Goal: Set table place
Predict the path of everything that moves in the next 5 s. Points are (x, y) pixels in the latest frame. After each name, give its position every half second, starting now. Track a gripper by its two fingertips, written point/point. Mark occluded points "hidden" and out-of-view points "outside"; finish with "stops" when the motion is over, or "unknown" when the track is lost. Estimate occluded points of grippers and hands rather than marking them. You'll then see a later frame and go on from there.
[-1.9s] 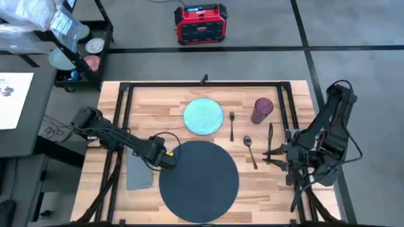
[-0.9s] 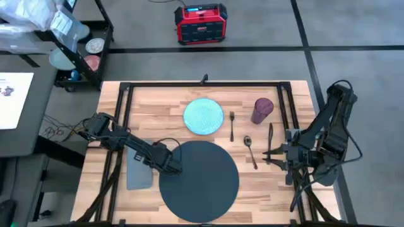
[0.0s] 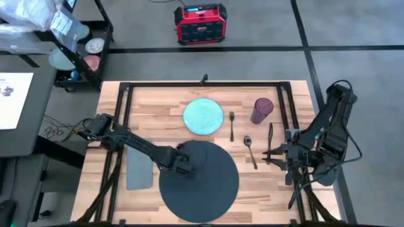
dark round placemat: (199, 182) (201, 176) (199, 169) (202, 168) stops
light blue plate: (203, 116) (203, 116) (203, 116) (203, 116) (203, 116) (203, 116) (203, 116) (203, 116) (203, 115) (205, 113) (211, 111)
left gripper: (191, 175)/(187, 177) (194, 177)/(191, 179) (194, 175)/(191, 177) (197, 169)/(192, 173) (196, 158)/(191, 166) (191, 144)/(189, 150) (190, 151)/(190, 156) stops
right gripper: (262, 153)/(261, 159) (261, 152)/(261, 158) (260, 152)/(260, 158) (251, 154)/(250, 160) (237, 150)/(237, 156) (218, 144)/(220, 152) (209, 131)/(211, 138) (206, 131)/(209, 138) (203, 131)/(206, 137) (202, 134)/(205, 137) (201, 135)/(203, 139)

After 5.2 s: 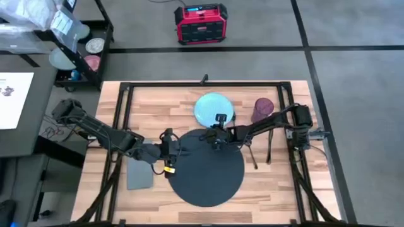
dark round placemat: (205, 168) (205, 168) (205, 168) (205, 170) (204, 176) (203, 182) (202, 182) (202, 182) (202, 182) (200, 180) (197, 171)
light blue plate: (213, 110) (212, 119) (211, 130) (210, 137) (208, 148) (207, 161) (207, 169) (206, 171) (206, 172) (204, 170) (201, 161)
right gripper: (200, 136)/(202, 139) (200, 143)/(201, 147) (204, 154)/(205, 158) (206, 161)/(207, 165) (207, 170)/(208, 174) (210, 179)/(210, 183) (208, 187)/(209, 191) (204, 185)/(206, 191) (201, 181)/(204, 188) (198, 177)/(201, 183) (195, 166)/(198, 173)

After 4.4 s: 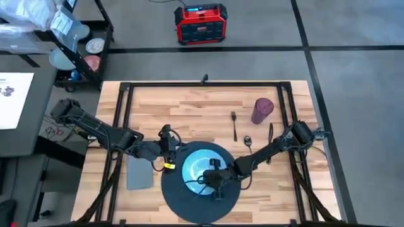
dark round placemat: (201, 182) (198, 174) (197, 160) (203, 156) (207, 153) (207, 153) (207, 153) (208, 152) (209, 151) stops
light blue plate: (205, 172) (201, 164) (201, 151) (206, 146) (209, 143) (209, 143) (209, 143) (210, 142) (211, 140) stops
left gripper: (190, 144)/(190, 149) (189, 144)/(189, 149) (187, 144)/(188, 149) (187, 146)/(188, 150) (189, 153)/(189, 157) (194, 165)/(192, 169) (195, 167)/(194, 171) (197, 166)/(195, 169) (198, 164)/(196, 168) (200, 163)/(198, 167) (201, 163)/(200, 167)
right gripper: (199, 178)/(202, 185) (195, 170)/(198, 176) (194, 153)/(198, 160) (200, 152)/(203, 158) (207, 151)/(208, 157) (211, 152)/(211, 158) stops

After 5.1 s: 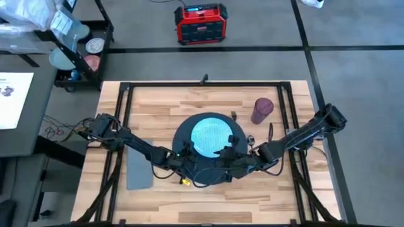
dark round placemat: (210, 148) (210, 148) (212, 145) (209, 142) (208, 141) (208, 141) (208, 141) (209, 140) (211, 136) stops
light blue plate: (212, 137) (212, 137) (214, 134) (209, 131) (207, 129) (207, 129) (207, 129) (208, 129) (210, 125) stops
left gripper: (201, 163)/(200, 167) (202, 161)/(201, 165) (205, 158)/(203, 161) (203, 156)/(202, 160) (203, 159)/(202, 163) (204, 162)/(202, 165) (204, 161)/(203, 165) (205, 159)/(204, 163) (206, 153)/(205, 156) stops
right gripper: (213, 153)/(213, 159) (213, 153)/(213, 159) (212, 154)/(212, 160) (212, 155)/(212, 160) (212, 156)/(212, 161) (218, 154)/(218, 159) (228, 149)/(226, 155) (235, 145)/(232, 152) stops

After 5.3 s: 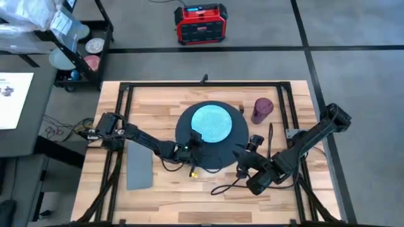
dark round placemat: (212, 135) (212, 134) (213, 131) (213, 138) (213, 145) (213, 154) (212, 167) (212, 173) stops
light blue plate: (211, 124) (211, 123) (213, 120) (213, 127) (214, 133) (214, 142) (214, 157) (214, 163) stops
left gripper: (208, 154)/(207, 158) (208, 148)/(206, 152) (208, 141)/(207, 144) (209, 148)/(208, 152) (210, 155)/(208, 159) (210, 164)/(209, 168) (209, 177)/(207, 180) (209, 180)/(207, 183) (211, 175)/(209, 179) stops
right gripper: (235, 144)/(232, 151) (235, 143)/(231, 149) (235, 143)/(231, 149) (235, 143)/(231, 149) (235, 143)/(231, 149) (235, 143)/(231, 149) (235, 142)/(232, 149) (231, 150)/(229, 156) (228, 148)/(227, 155) (229, 145)/(230, 152) (231, 150)/(235, 157)

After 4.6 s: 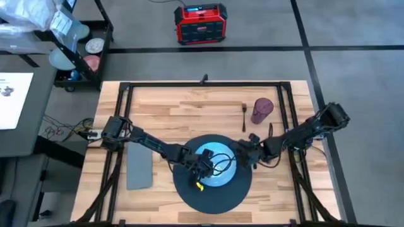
dark round placemat: (212, 174) (212, 174) (213, 173) (214, 172) (214, 172) (213, 173) (212, 173) (211, 166) (211, 162) stops
left gripper: (213, 174)/(210, 177) (213, 178)/(211, 181) (213, 180)/(211, 183) (208, 180)/(205, 183) (198, 178)/(195, 182) (195, 180)/(192, 184) (192, 182)/(189, 186) (190, 180)/(188, 183) (190, 177)/(188, 181) (188, 170)/(187, 175) (182, 163)/(181, 168)
right gripper: (230, 145)/(230, 152) (232, 151)/(236, 158) (232, 153)/(237, 158) (232, 151)/(237, 155) (231, 148)/(236, 152) (231, 149)/(235, 152) (230, 150)/(234, 153) (224, 146)/(228, 149) (222, 144)/(226, 146) (225, 134)/(229, 137) (233, 140)/(234, 146)

